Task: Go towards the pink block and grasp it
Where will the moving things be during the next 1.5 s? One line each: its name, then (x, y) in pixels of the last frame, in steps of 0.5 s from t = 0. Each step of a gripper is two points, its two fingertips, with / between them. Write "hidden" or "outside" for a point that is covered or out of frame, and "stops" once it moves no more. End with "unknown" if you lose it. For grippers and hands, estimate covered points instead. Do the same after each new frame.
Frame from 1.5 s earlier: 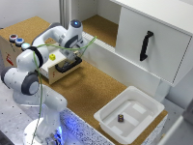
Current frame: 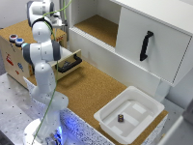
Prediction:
gripper: (55, 31)/(44, 31) (49, 29)/(38, 31) (48, 28)/(39, 31) (50, 30)/(41, 33)

